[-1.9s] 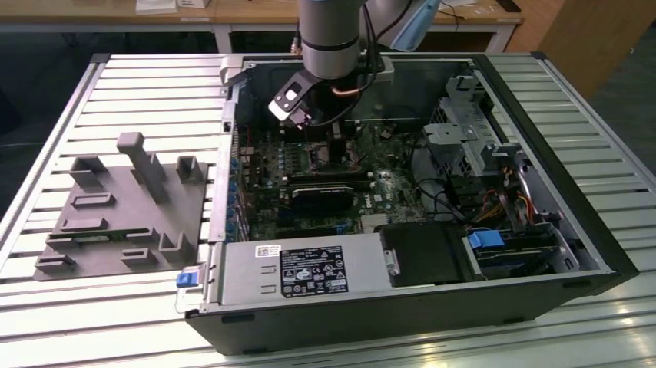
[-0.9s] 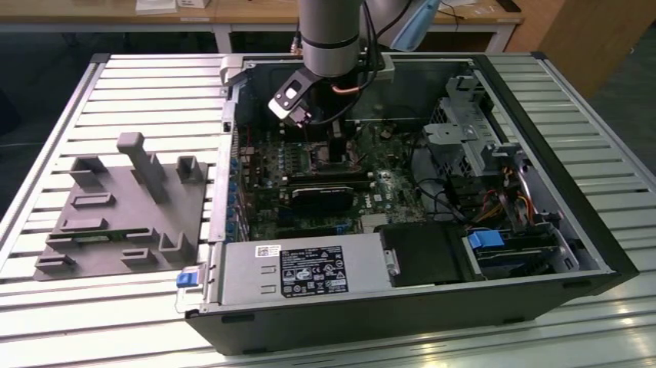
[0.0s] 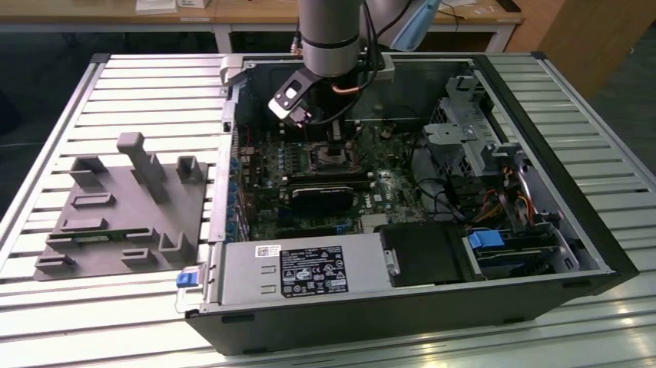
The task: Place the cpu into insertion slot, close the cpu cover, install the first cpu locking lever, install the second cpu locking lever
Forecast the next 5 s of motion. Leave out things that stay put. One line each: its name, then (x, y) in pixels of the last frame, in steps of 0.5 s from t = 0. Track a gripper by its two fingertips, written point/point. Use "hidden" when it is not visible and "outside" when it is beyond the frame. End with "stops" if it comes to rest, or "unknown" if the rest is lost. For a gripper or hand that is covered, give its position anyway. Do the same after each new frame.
gripper: (335, 161)/(334, 153) (334, 157)/(334, 156) (334, 156)/(334, 156) (334, 155)/(334, 155) (335, 153)/(335, 153) (335, 149)/(335, 149) (335, 146)/(335, 145) (336, 141)/(336, 141) (337, 138)/(337, 138) stops

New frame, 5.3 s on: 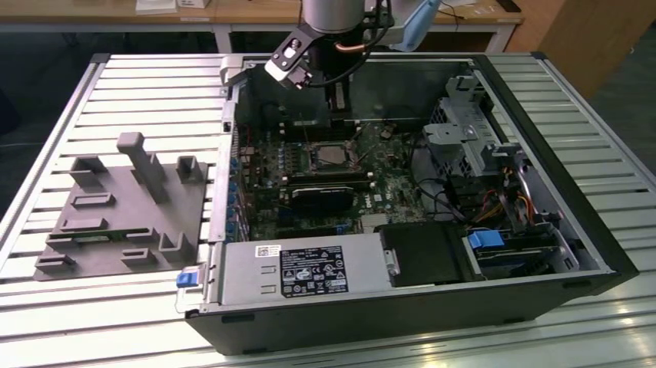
gripper: (337, 133)/(337, 133) (337, 133)/(337, 133) (337, 133)/(337, 133) (337, 132)/(337, 132) (338, 131)/(338, 131) (341, 131)/(341, 130) (347, 130)/(347, 130) (354, 130)/(354, 130) (361, 130)/(361, 130) (368, 129)/(368, 129) (374, 129)/(374, 129)

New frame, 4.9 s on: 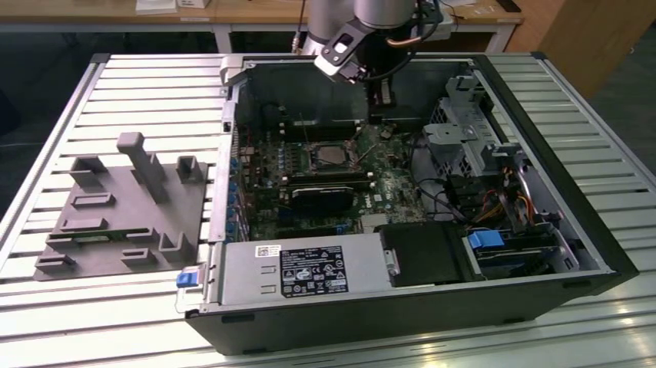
gripper: (373, 129)/(373, 129) (376, 130)/(376, 129) (377, 131)/(377, 131) (380, 132)/(380, 131) (383, 133)/(383, 133) (384, 134)/(384, 134) (385, 136)/(385, 136) (385, 138)/(385, 138) (385, 138)/(385, 138) (381, 139)/(381, 139) (379, 139)/(379, 139)

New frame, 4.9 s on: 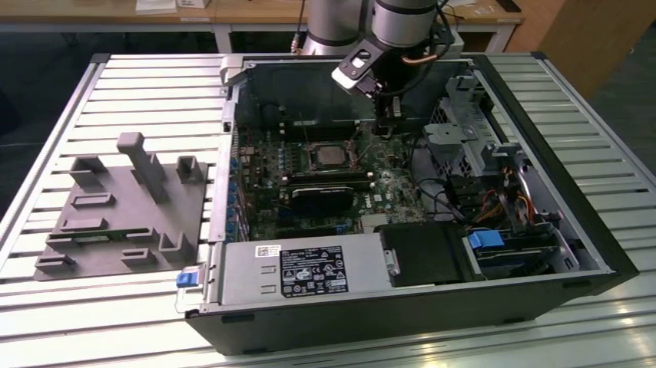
gripper: (379, 139)/(379, 139) (379, 139)/(379, 139) (372, 139)/(372, 139) (367, 140)/(367, 139) (365, 140)/(365, 140) (362, 140)/(362, 140) (361, 140)/(361, 140) (358, 140)/(358, 140) (354, 141)/(354, 141) stops

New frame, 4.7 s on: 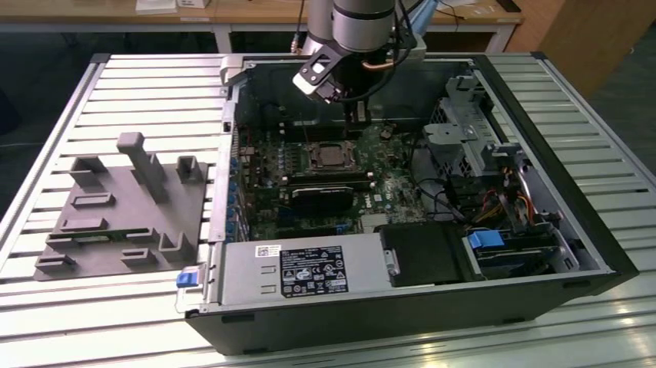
gripper: (351, 143)/(351, 143) (349, 145)/(349, 144) (346, 146)/(346, 146) (343, 147)/(343, 147) (341, 148)/(341, 148) (338, 150)/(338, 150) stops

